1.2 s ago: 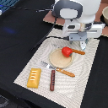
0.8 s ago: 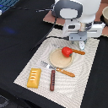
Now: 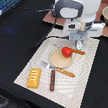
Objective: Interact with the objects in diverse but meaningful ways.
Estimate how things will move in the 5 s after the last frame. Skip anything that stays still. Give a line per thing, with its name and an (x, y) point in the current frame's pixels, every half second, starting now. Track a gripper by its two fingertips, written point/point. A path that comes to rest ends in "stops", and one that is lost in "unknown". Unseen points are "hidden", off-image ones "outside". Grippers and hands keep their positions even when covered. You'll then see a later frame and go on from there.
gripper: (77, 40)/(81, 40) (80, 29)/(84, 29) (79, 13)/(83, 13) (75, 12)/(79, 12) (74, 16)/(78, 16) (70, 19)/(73, 19) (65, 23)/(69, 22) (61, 30)/(64, 29) (59, 33)/(62, 32) (61, 31)/(64, 30) (61, 33)/(64, 32)

